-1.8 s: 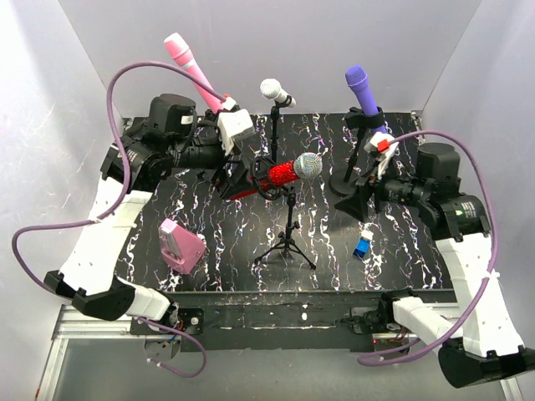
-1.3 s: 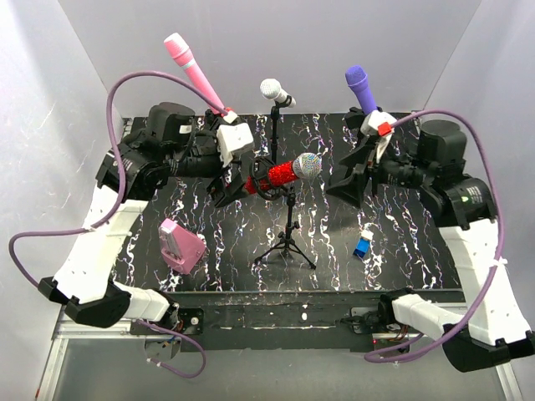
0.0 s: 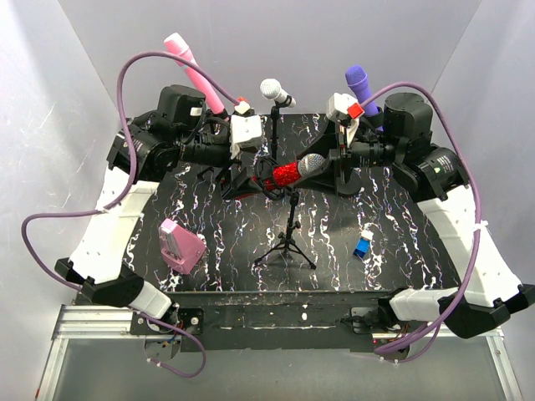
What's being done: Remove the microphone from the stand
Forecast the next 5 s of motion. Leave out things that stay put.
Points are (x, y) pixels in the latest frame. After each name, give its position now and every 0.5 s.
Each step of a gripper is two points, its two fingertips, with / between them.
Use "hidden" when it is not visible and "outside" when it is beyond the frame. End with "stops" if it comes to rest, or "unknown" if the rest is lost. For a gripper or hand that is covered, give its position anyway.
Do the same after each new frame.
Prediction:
red glitter microphone: (278, 177) (276, 176) (288, 171) (308, 164) (322, 158) (303, 152) (285, 146) (276, 143) (285, 137) (305, 129) (326, 124)
black tripod stand with shock mount: (284, 211) (284, 210) (296, 208) (316, 206) (330, 203) (311, 196) (293, 189) (284, 186) stops
robot's left gripper: (258, 152)/(263, 190) (262, 153)/(266, 191) (266, 152)/(270, 190) (266, 151)/(271, 185) (262, 154)/(270, 190) (267, 126)/(275, 168) (259, 130)/(271, 169) (255, 130)/(268, 168) (261, 128)/(273, 163) (261, 127)/(272, 160) (263, 123)/(276, 159)
robot's right gripper: (293, 183)/(295, 158) (290, 182)/(293, 158) (288, 176)/(291, 159) (314, 163)/(319, 147) (328, 157)/(334, 141) (290, 141)/(294, 126) (275, 127)/(279, 113) (279, 142)/(282, 129) (289, 134)/(292, 123) (312, 122)/(316, 111) (337, 115)/(341, 102)

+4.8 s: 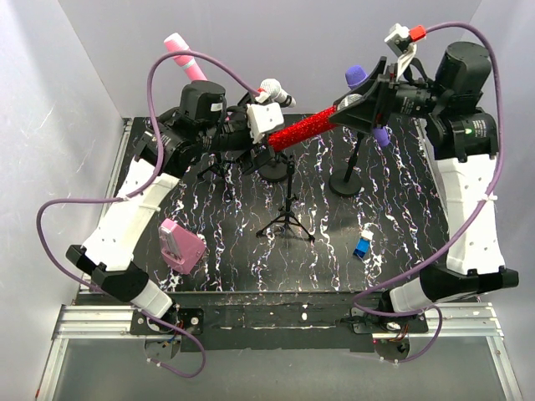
red glitter microphone: (316, 124) (340, 126) (348, 105) (346, 99) (341, 110) (286, 65) hidden hidden (135, 216) (141, 219) (142, 221)
robot's left gripper: (262, 127)/(273, 160) (273, 111)/(286, 148) (312, 100)/(322, 133) (345, 106)/(352, 136) (345, 109)/(349, 122) (286, 67)/(296, 81) (153, 43)/(167, 51) (107, 183)/(119, 186) (133, 213)/(144, 215) (139, 222)/(153, 223) (130, 222)/(155, 223)
robot's right gripper: (329, 116)/(333, 103) (346, 109)/(351, 95) (342, 80)/(346, 68) (343, 84)/(346, 71) (342, 92)/(347, 74) (350, 104)/(361, 84) (343, 105)/(352, 92) (344, 110)/(353, 96) (337, 125)/(347, 112) (338, 131)/(348, 117) (337, 133)/(348, 119)

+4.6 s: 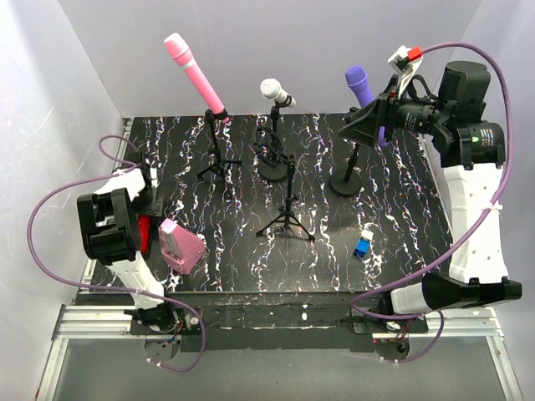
black tripod stand with shock mount: (284, 185) (284, 185) (284, 185) (284, 185) (284, 185) (284, 185) (284, 186) (281, 188) (281, 193) stops
robot's left gripper: (134, 221)/(154, 223) (131, 222)/(156, 223) (130, 223)/(158, 224) (111, 164)/(146, 165) (221, 102)/(241, 129) (252, 136)/(269, 159) (254, 130)/(272, 151) (260, 135)/(275, 152) (266, 141)/(275, 160) (265, 146)/(272, 167) (265, 146)/(272, 167)
robot's right gripper: (338, 131)/(349, 117) (336, 134)/(346, 120) (335, 141)/(345, 127) (335, 148)/(346, 132) (308, 178)/(316, 155) (294, 177)/(302, 157) (278, 179)/(283, 169) (272, 187)/(283, 174) (301, 206)/(305, 189) (294, 213)/(294, 197) (292, 219)/(292, 206)

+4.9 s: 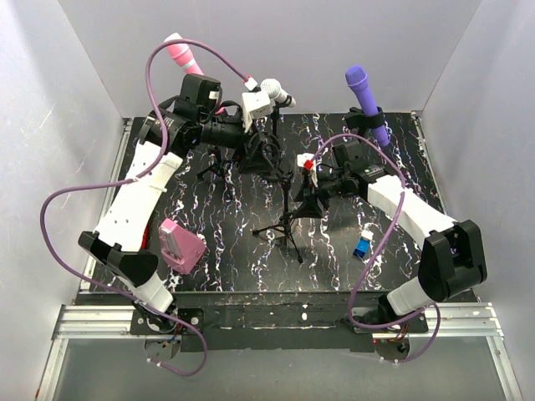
robot's left gripper: (265, 146)/(272, 167) (265, 146)/(272, 167) (261, 145)/(272, 162) (260, 144)/(272, 160) (260, 148)/(273, 162) (261, 148)/(273, 162) (261, 147)/(273, 161) (260, 144)/(272, 158) stops
robot's right gripper: (293, 215)/(293, 202) (291, 216)/(291, 212) (289, 209)/(289, 207) (292, 217)/(293, 198) (303, 211)/(309, 198) (291, 202)/(294, 195) (288, 205)/(290, 201) (287, 204)/(287, 204) (284, 210)/(286, 203) (283, 207)/(283, 207) (280, 203)/(280, 202)

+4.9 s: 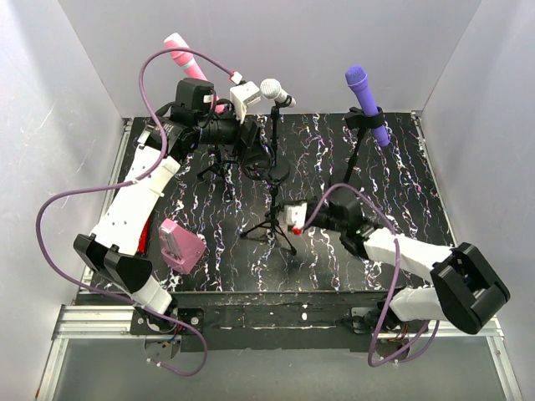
black tripod stand with shock mount: (270, 195) (271, 195) (271, 195) (271, 195) (271, 195) (271, 196) (271, 201) (271, 204) stops
robot's left gripper: (257, 142)/(270, 157) (255, 141)/(269, 156) (256, 141)/(269, 156) (256, 141)/(269, 156) (256, 141)/(269, 156) (256, 140)/(269, 156) (257, 116)/(276, 140) (238, 145)/(258, 168) (231, 158)/(256, 173) (239, 168)/(253, 171) (244, 170)/(245, 170)
robot's right gripper: (281, 205)/(281, 205) (289, 211)/(290, 199) (297, 192)/(301, 179) (289, 208)/(291, 197) (282, 203)/(285, 194) (288, 217)/(293, 209) (291, 216)/(296, 207) (294, 208)/(299, 195) (274, 204)/(278, 190) (272, 202)/(276, 190) (269, 203)/(272, 191)

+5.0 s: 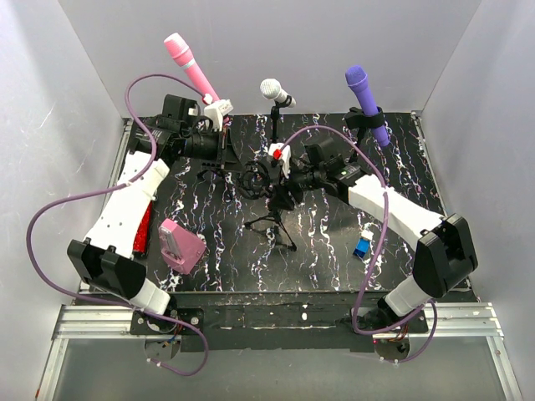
black tripod stand with shock mount: (267, 206) (250, 201) (236, 199) (221, 197) (214, 196) (205, 194) (198, 191) (193, 190) (194, 190) (208, 185) (219, 180)
robot's left gripper: (243, 170)/(245, 170) (223, 170)/(225, 170) (209, 169)/(211, 170) (191, 172)/(193, 172) (179, 168)/(182, 168) (173, 158)/(175, 159) (168, 151)/(170, 152) (157, 149)/(160, 150) (159, 153)/(162, 154) (175, 136)/(201, 147) (84, 13)/(138, 13)
robot's right gripper: (268, 204)/(272, 192) (279, 201)/(283, 185) (280, 200)/(285, 185) (277, 194)/(282, 180) (277, 198)/(282, 184) (278, 199)/(283, 186) (279, 201)/(284, 188) (279, 201)/(284, 188) (278, 203)/(283, 191) (279, 203)/(285, 190) (284, 194)/(291, 181)

